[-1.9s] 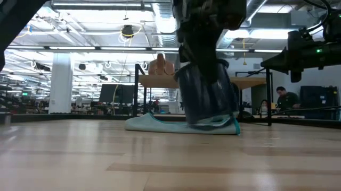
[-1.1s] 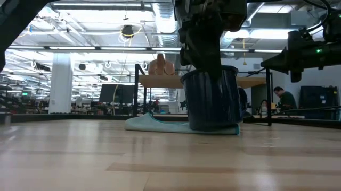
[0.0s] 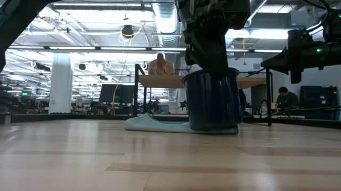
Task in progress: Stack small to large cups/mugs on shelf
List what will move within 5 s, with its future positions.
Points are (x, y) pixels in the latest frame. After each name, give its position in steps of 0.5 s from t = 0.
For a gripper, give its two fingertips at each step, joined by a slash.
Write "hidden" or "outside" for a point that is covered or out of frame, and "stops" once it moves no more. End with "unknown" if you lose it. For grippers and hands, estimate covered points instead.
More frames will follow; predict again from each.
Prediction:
robot's left gripper: (220, 82)/(224, 78) (222, 82)/(225, 78) (235, 77)/(240, 71) (238, 74)/(244, 68) (253, 13)/(259, 3) outside outside (163, 4)/outside (121, 14)/(121, 9) (104, 27)/(103, 22) (96, 34)/(94, 28)
robot's right gripper: (261, 64)/(261, 65) (260, 62)/(260, 63) (260, 62)/(260, 63) (262, 46)/(262, 47) (269, 20)/(269, 21) (276, 4)/(275, 5) (270, 19)/(269, 20) (268, 26)/(268, 27) (268, 26)/(267, 27) (268, 27)/(267, 28) (268, 30)/(267, 31)

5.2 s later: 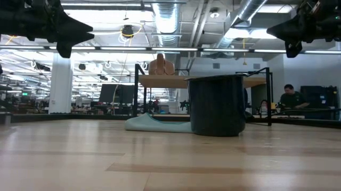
robot's left gripper: (95, 37)/(94, 31) (95, 38)/(94, 32) (94, 43)/(93, 37) (94, 41)/(93, 34) (94, 45)/(93, 40) (93, 47)/(92, 41) (93, 49)/(92, 43) (91, 53)/(91, 48) (90, 58)/(89, 53) (90, 58)/(89, 53) (87, 63)/(87, 58)
robot's right gripper: (268, 30)/(267, 31) (269, 25)/(265, 36) outside/(267, 17) outside outside outside outside (199, 17)/(193, 18) (190, 40)/(182, 36) (196, 66)/(187, 62) (203, 76)/(195, 74)

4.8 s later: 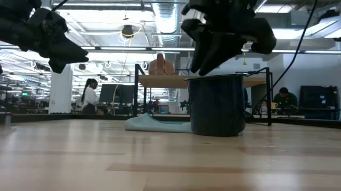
dark blue enamel mug: (217, 105) (223, 105) (229, 105) (222, 105) (198, 88) (181, 48) (184, 29) (192, 25) (188, 27) (196, 37) (193, 53)
robot's left gripper: (89, 60)/(88, 55) (87, 65)/(86, 60) (86, 66)/(85, 62) (85, 68)/(85, 63) (85, 68)/(85, 63) (84, 70)/(84, 65) (84, 69)/(84, 65) (84, 70)/(84, 64) (84, 69)/(84, 64) (82, 67)/(81, 61) (80, 65)/(78, 59)
robot's right gripper: (201, 72)/(192, 69) (205, 79)/(197, 76) (210, 93)/(205, 91) (207, 91)/(206, 91) (191, 75)/(192, 76) (182, 46)/(183, 47) (188, 26)/(189, 28) (198, 24)/(199, 25) (196, 27)/(197, 28) (205, 34)/(206, 35) (204, 49)/(205, 50)

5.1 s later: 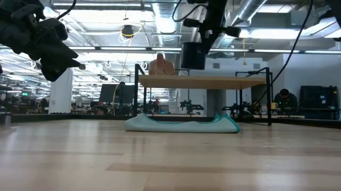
dark blue enamel mug: (193, 56) (190, 65) (199, 62) (199, 62) (199, 62) (194, 65) (194, 65) (194, 65) (194, 65) (192, 65) (190, 65)
robot's right gripper: (203, 52)/(204, 53) (200, 65)/(201, 65) (209, 58)/(211, 59) (209, 58)/(210, 58) (209, 58)/(210, 58) (205, 62)/(207, 63) (204, 63)/(206, 64) (204, 64)/(206, 64) (203, 63)/(207, 64) (200, 63)/(204, 63) (198, 62)/(202, 63)

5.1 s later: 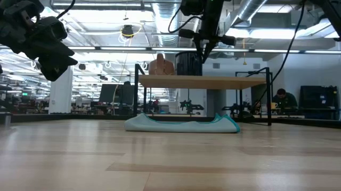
robot's left gripper: (77, 63)/(74, 56) (77, 63)/(74, 56) (77, 63)/(74, 56) (77, 63)/(74, 56) (77, 63)/(74, 56) (76, 64)/(74, 56) (78, 64)/(75, 56) (84, 69)/(85, 63) (87, 64)/(88, 57) stops
robot's right gripper: (198, 62)/(202, 63) (198, 62)/(202, 63) (196, 62)/(208, 65) (194, 61)/(206, 64) (193, 60)/(205, 63) (189, 36)/(200, 41) (197, 9)/(205, 17) outside (262, 9)/(260, 15) (321, 13)/(315, 22) outside

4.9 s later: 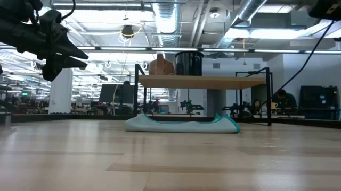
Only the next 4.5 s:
translucent white cup: hidden hidden hidden hidden hidden hidden (339, 75) (274, 40) (240, 48) (225, 61)
robot's left gripper: (87, 66)/(88, 60) (87, 66)/(88, 60) (84, 71)/(86, 65) (84, 72)/(86, 66) (81, 76)/(83, 71) (81, 78)/(82, 72) (80, 78)/(82, 72) (81, 78)/(83, 72) stops
robot's right gripper: outside outside outside outside outside outside (338, 62)/(337, 63) (270, 35)/(270, 35) (239, 43)/(239, 43) (228, 58)/(228, 58)

